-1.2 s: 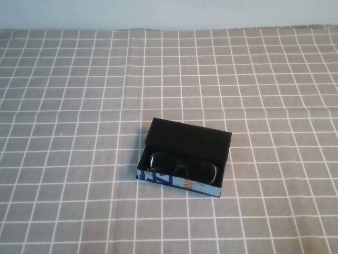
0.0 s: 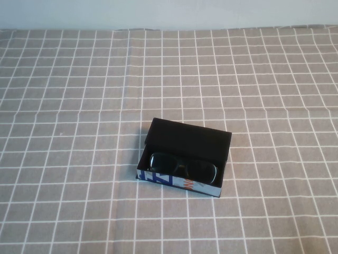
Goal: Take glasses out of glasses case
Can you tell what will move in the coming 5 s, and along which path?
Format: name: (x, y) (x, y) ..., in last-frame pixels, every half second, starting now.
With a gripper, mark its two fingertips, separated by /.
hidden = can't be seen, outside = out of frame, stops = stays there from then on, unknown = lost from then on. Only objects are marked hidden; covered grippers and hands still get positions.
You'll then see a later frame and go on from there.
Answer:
black sunglasses: (183, 168) (183, 168) (183, 168) (183, 168) (183, 170) (184, 172) (185, 173) (186, 170) (186, 167) (184, 148) (206, 150)
robot's right gripper: outside outside outside outside (239, 126)/(239, 126) (187, 164)/(190, 156) (183, 171)/(187, 155) (183, 171)/(187, 156) (184, 173)/(187, 163) (180, 147)/(181, 144) (200, 112)/(202, 109)

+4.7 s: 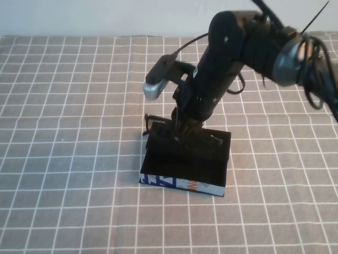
black sunglasses: (183, 135) (221, 160) (259, 184) (274, 199) stops
robot's right gripper: (179, 132)/(180, 129) (242, 117)/(245, 115) (268, 169)/(271, 170) (264, 194)/(281, 197) (299, 195)/(301, 195) outside outside outside outside outside outside

